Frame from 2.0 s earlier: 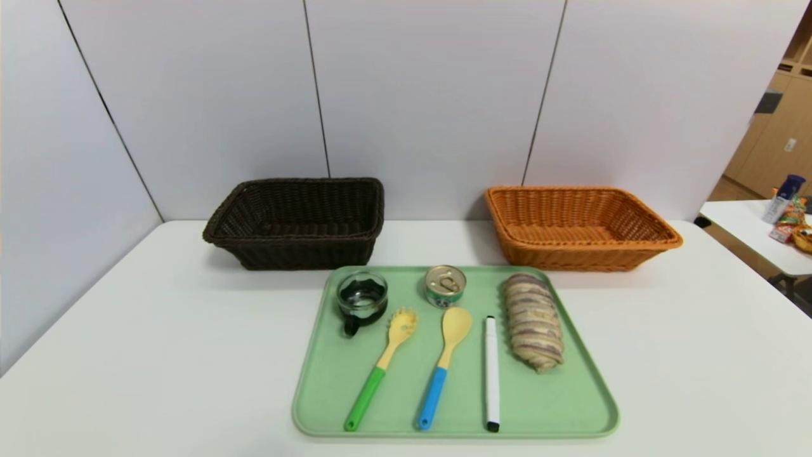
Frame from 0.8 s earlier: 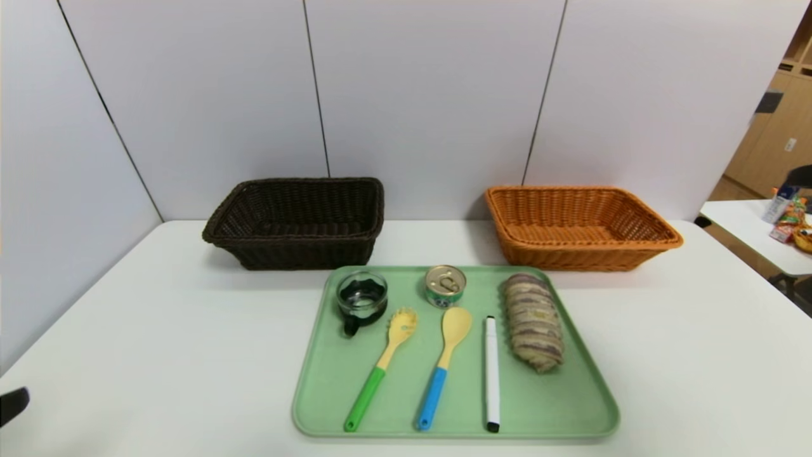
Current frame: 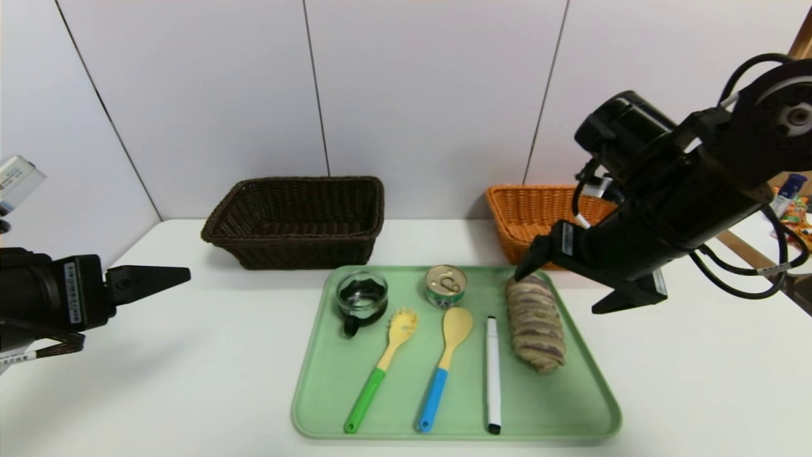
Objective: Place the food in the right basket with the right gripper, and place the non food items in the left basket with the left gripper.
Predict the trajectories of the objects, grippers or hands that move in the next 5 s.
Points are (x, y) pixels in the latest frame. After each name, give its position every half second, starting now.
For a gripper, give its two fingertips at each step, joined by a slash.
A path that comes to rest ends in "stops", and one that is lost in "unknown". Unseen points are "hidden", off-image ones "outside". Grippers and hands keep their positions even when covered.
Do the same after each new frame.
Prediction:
striped bread loaf: (534, 322) (534, 322) (534, 322) (534, 322) (534, 322) (541, 326) (559, 332) (578, 264) (586, 204) (582, 193) (579, 189)
robot's left gripper: (97, 295)/(174, 277) (140, 294)/(211, 280) (137, 299)/(208, 285) (134, 302)/(205, 289) (131, 304)/(203, 291) (130, 306)/(202, 293) (124, 314)/(196, 301) (117, 314)/(189, 301) (115, 314)/(187, 301) (112, 318)/(184, 306) (113, 326)/(186, 314)
robot's right gripper: (526, 278)/(599, 306) (504, 284)/(572, 312) (504, 296)/(571, 322) (501, 305)/(567, 330) (503, 309)/(567, 333) (522, 315)/(547, 325) (552, 329)/(555, 331) (579, 302)/(583, 304) (603, 108)/(604, 112) (593, 152)/(594, 155) (589, 181)/(590, 185)

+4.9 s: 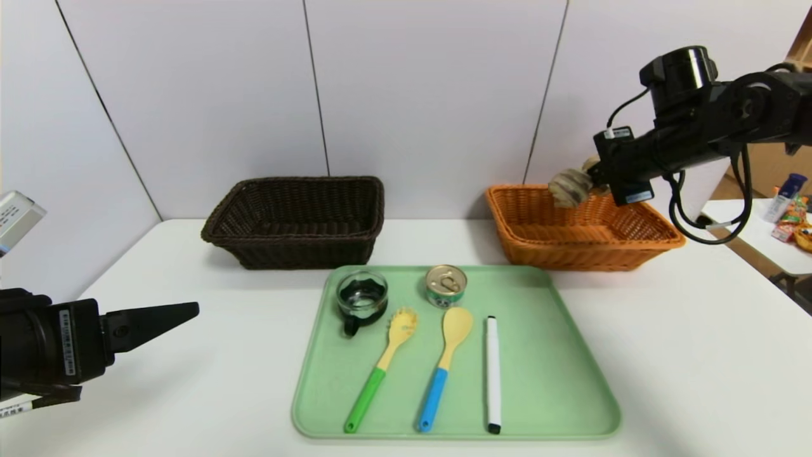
striped bread loaf: (580, 185) (579, 199) (582, 198) (583, 203) (548, 231) stops
robot's left gripper: (113, 324)/(185, 312) (114, 328)/(187, 317) (114, 330)/(186, 319) (106, 338)/(178, 327) (101, 343)/(174, 333) (101, 337)/(174, 325) (101, 296)/(173, 280) (143, 269)/(208, 250) (226, 264)/(292, 268) (277, 311)/(352, 335) (310, 332)/(385, 367)
robot's right gripper: (590, 176)/(591, 179) (581, 175)/(591, 201) (581, 159)/(595, 201) (581, 156)/(595, 204) (576, 157)/(591, 207) (580, 129)/(592, 185) (563, 98)/(599, 163) (594, 182)/(667, 225) (680, 262)/(768, 273) (728, 320)/outside (737, 338)/outside

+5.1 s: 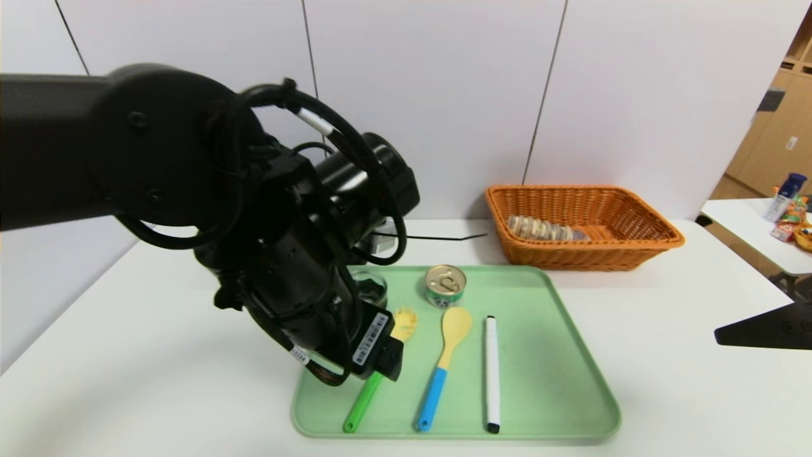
green-handled pasta fork: (381, 367) (381, 367) (381, 367) (381, 367) (381, 367) (381, 367) (381, 367) (382, 367) (401, 363) (391, 349) (386, 307)
robot's left gripper: (316, 333)/(390, 370) (341, 351)/(410, 384) (350, 357)/(419, 381) (344, 359)/(412, 382) (351, 356)/(417, 378) (354, 356)/(420, 377) (372, 365)/(399, 373) (384, 368)/(388, 370) (401, 362)/(405, 364) (393, 349)/(397, 351) (382, 337)/(386, 339)
robot's right gripper: (741, 343)/outside (730, 341)/outside (729, 349)/(811, 344) (732, 349)/outside (734, 351)/outside (738, 357)/outside (740, 359)/outside (741, 359)/outside (744, 366)/outside (745, 369)/outside (733, 366)/outside

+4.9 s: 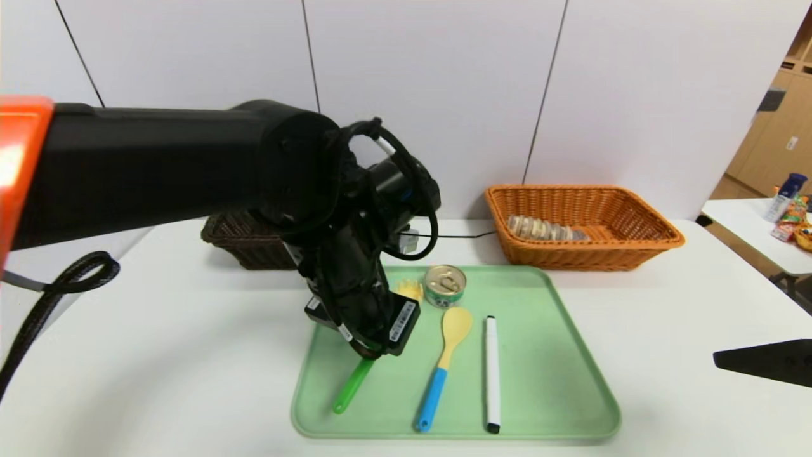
green-handled pasta fork: (379, 343) (395, 212) (287, 152) (303, 210) (312, 238) stops
robot's left gripper: (378, 346)/(383, 347) (398, 218)/(403, 217) (293, 149)/(295, 146) (272, 197)/(276, 193) (261, 206)/(284, 180) (206, 193)/(253, 164) (115, 228)/(184, 205) (85, 261)/(160, 241) (81, 262)/(158, 241) (80, 263)/(156, 242) (72, 264)/(149, 244)
robot's right gripper: (741, 368)/outside (710, 342)/(790, 340) (712, 337)/(793, 337) (712, 339)/(792, 340) (697, 280)/(790, 296) (599, 280)/(696, 303) (509, 337)/(600, 350) (477, 369)/(560, 378) (471, 379)/(550, 389) (471, 376)/(542, 385) (500, 381)/(515, 383)

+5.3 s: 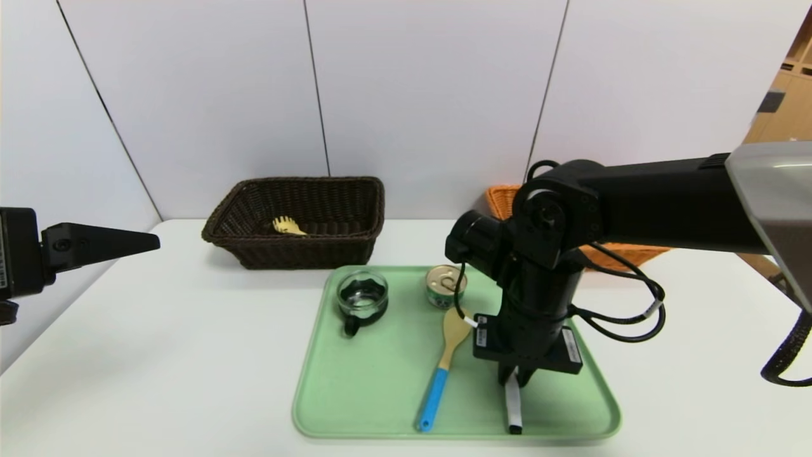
white marker pen: (510, 374) (472, 275) (435, 175) (401, 101) (382, 129) (363, 158) (361, 168) (364, 172) (363, 189) (356, 205) (346, 219)
robot's left gripper: (66, 265)/(143, 244) (60, 263)/(136, 242) (62, 289)/(136, 270) (45, 318)/(119, 302) (26, 337)/(99, 324) (1, 370)/(72, 362) outside/(62, 381) outside/(66, 379) outside/(62, 385) outside/(61, 381) (63, 293)/(137, 274)
robot's right gripper: (510, 386)/(516, 386) (504, 332)/(510, 333) (463, 172)/(468, 174) (395, 115)/(400, 115) (363, 144)/(368, 144) (359, 164)/(364, 164) (359, 189)/(362, 188) (365, 180)/(368, 180) (362, 183)/(368, 183) (346, 185)/(380, 181) (378, 166)/(431, 162)

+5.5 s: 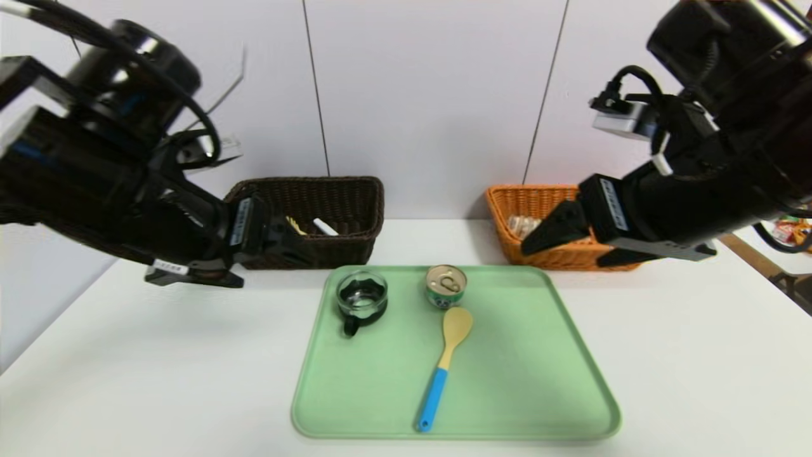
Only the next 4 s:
glass cup with black handle: (362, 301) (362, 301) (362, 301) (362, 301) (362, 301) (358, 302) (377, 284) (384, 166) (350, 113)
robot's left gripper: (242, 282)/(313, 262) (295, 297)/(365, 291) (313, 293)/(376, 286) (298, 292)/(359, 284) (306, 297)/(354, 293) (330, 297)/(333, 297) (345, 290)/(349, 289) (391, 182)/(394, 179) (317, 121)/(320, 119)
robot's right gripper: (539, 254)/(611, 263) (646, 308)/(727, 315) (688, 337)/(767, 342) (699, 342)/(776, 345) (675, 334)/(751, 339) (681, 338)/(754, 340) (686, 338)/(758, 339) (688, 345)/(760, 345) (693, 348)/(765, 348)

